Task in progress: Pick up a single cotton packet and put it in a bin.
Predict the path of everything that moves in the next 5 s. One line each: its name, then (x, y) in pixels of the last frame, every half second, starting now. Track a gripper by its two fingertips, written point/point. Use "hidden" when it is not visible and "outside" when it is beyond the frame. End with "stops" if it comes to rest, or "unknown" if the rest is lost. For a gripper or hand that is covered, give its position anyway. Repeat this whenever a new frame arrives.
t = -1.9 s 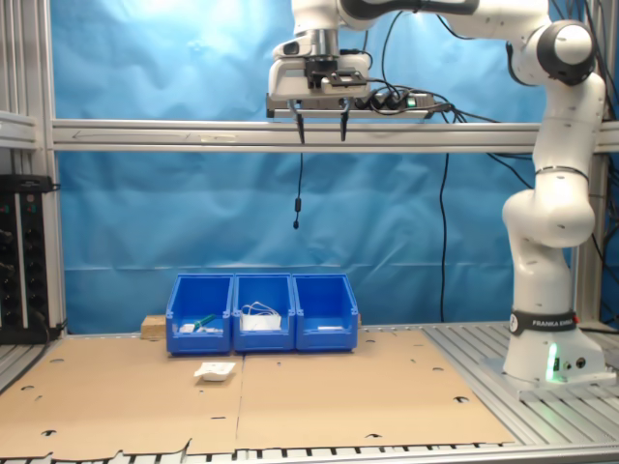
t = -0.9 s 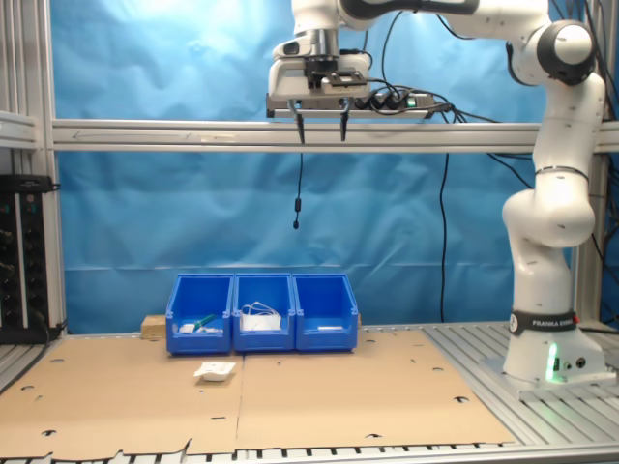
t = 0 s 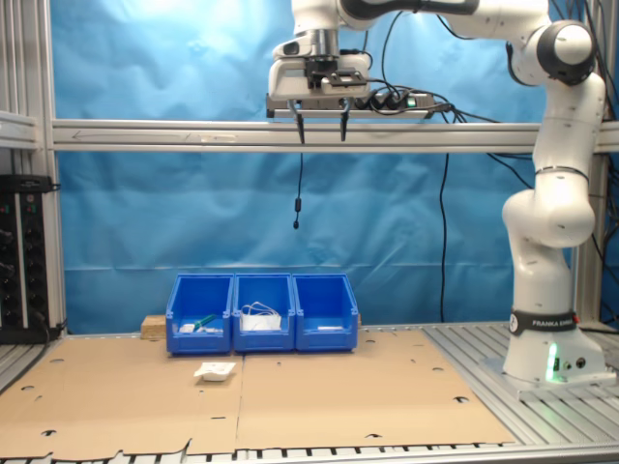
robot gripper: (303, 143)/(343, 141) (303, 143)/(343, 141) (301, 145)/(341, 143) (299, 147)/(339, 146) (282, 159)/(322, 157) (262, 174)/(301, 171) (241, 188)/(280, 186) (226, 213)/(266, 210) (213, 239)/(252, 236) (203, 268)/(243, 265) (192, 298)/(233, 295)

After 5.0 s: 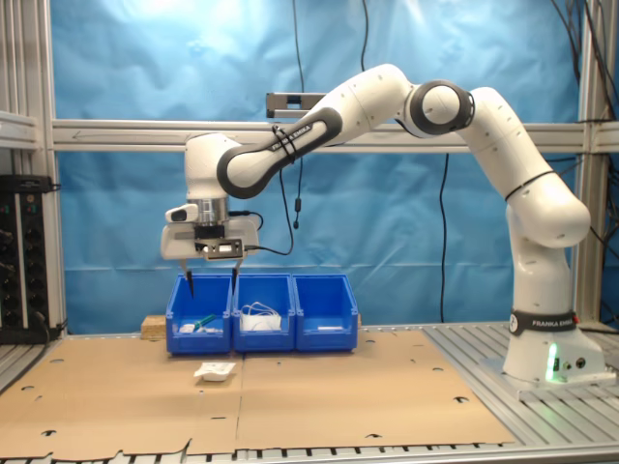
robot gripper: (192, 298)/(233, 295) (197, 317)/(237, 315) (201, 336)/(241, 335) (204, 354)/(244, 353) (202, 363)/(241, 361) (199, 366)/(238, 364) (196, 367)/(235, 365) (193, 368)/(233, 367) (192, 369)/(232, 369) (194, 374)/(233, 375) (194, 376)/(233, 377)

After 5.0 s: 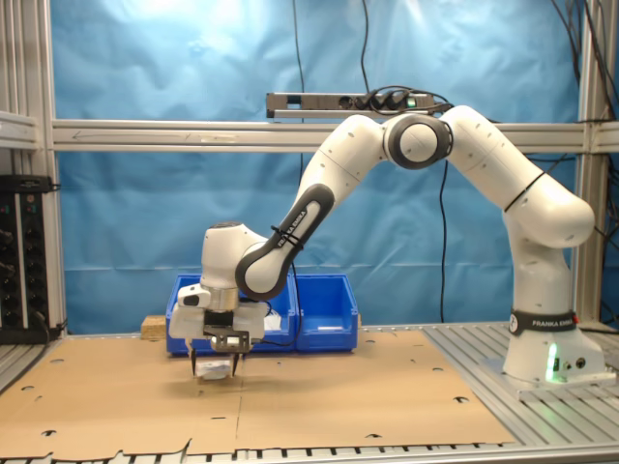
robot gripper: (194, 376)/(233, 377) (194, 376)/(233, 377) (194, 376)/(233, 377) (194, 376)/(233, 377) (194, 376)/(233, 377) (194, 376)/(233, 377) (199, 375)/(228, 375) (205, 373)/(222, 373) (208, 372)/(218, 372) (208, 372)/(218, 372) (211, 362)/(221, 362)

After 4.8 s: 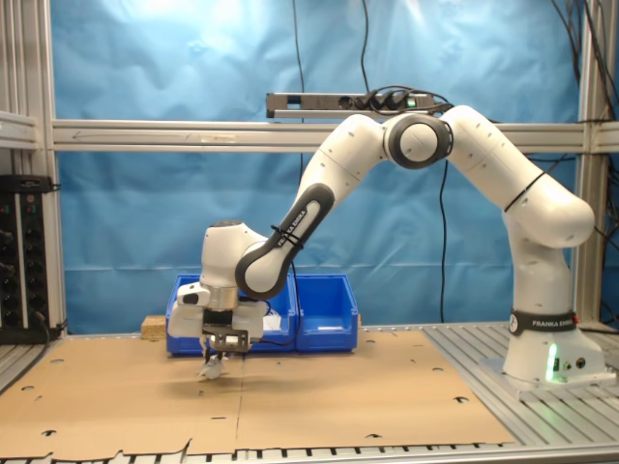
white cotton packet: (213, 368) (220, 343) (251, 309) (285, 293) (301, 282) (311, 276) (318, 275) (318, 283) (317, 303) (319, 323) (318, 323)
robot gripper: (208, 372)/(218, 372) (215, 346)/(225, 347) (246, 311)/(257, 312) (280, 295)/(291, 295) (296, 284)/(306, 284) (306, 278)/(316, 278) (313, 276)/(322, 276) (313, 277)/(324, 277) (311, 278)/(327, 278) (305, 278)/(333, 278) (303, 278)/(336, 278)

